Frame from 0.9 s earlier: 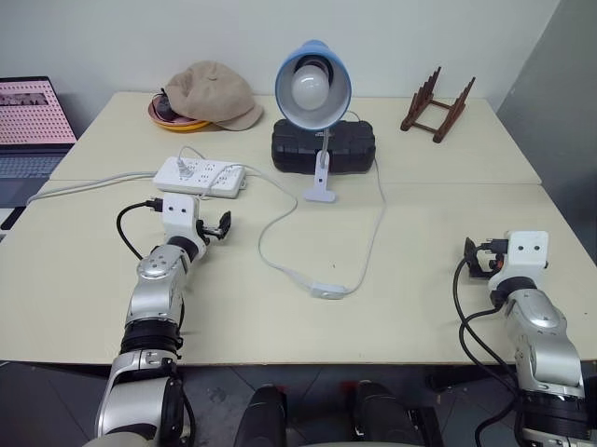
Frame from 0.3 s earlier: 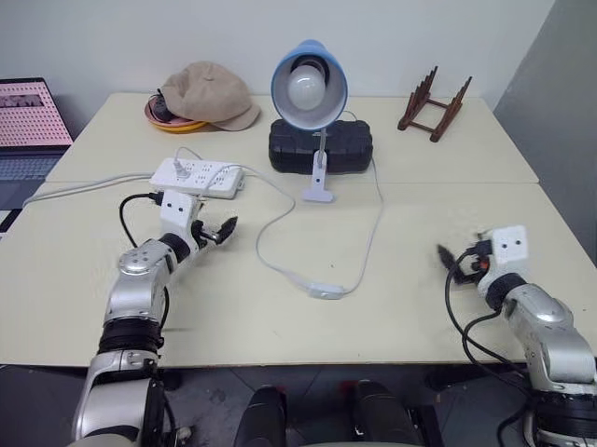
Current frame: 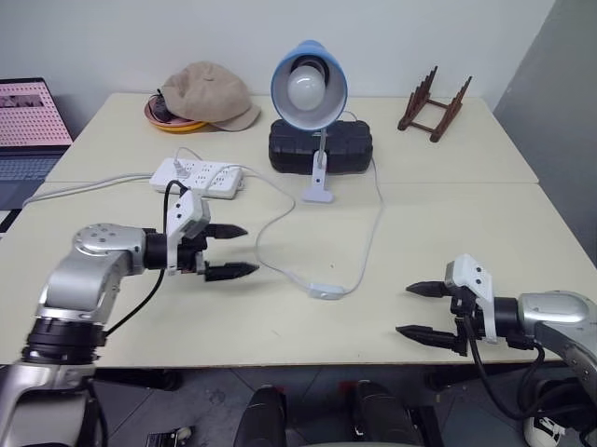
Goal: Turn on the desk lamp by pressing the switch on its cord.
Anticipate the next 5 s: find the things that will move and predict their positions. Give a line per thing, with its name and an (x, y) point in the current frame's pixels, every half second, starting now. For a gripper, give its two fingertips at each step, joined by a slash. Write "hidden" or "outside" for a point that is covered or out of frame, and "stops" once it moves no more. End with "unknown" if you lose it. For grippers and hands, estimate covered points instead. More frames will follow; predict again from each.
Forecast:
white inline cord switch: (326, 291) (326, 291) (326, 291) (324, 285) (338, 255) (348, 238) (349, 241) (349, 241) (350, 243) (346, 238) (359, 244)
left gripper: (248, 233)/(259, 267) (268, 259)/(267, 301) (276, 262)/(275, 305) (278, 263)/(278, 305) (302, 254)/(308, 280) (335, 244)/(346, 254) (343, 242)/(353, 247) (344, 241)/(351, 243) (345, 242)/(350, 242) (324, 252)/(332, 263) (306, 232)/(315, 276)
right gripper: (406, 289)/(396, 329) (349, 269)/(338, 307) (340, 273)/(331, 310) (337, 279)/(332, 297) (351, 262)/(347, 271) (360, 250)/(357, 257) (361, 253)/(357, 260) (361, 253)/(357, 259) (362, 256)/(358, 262) (358, 250)/(354, 257) (369, 245)/(366, 254)

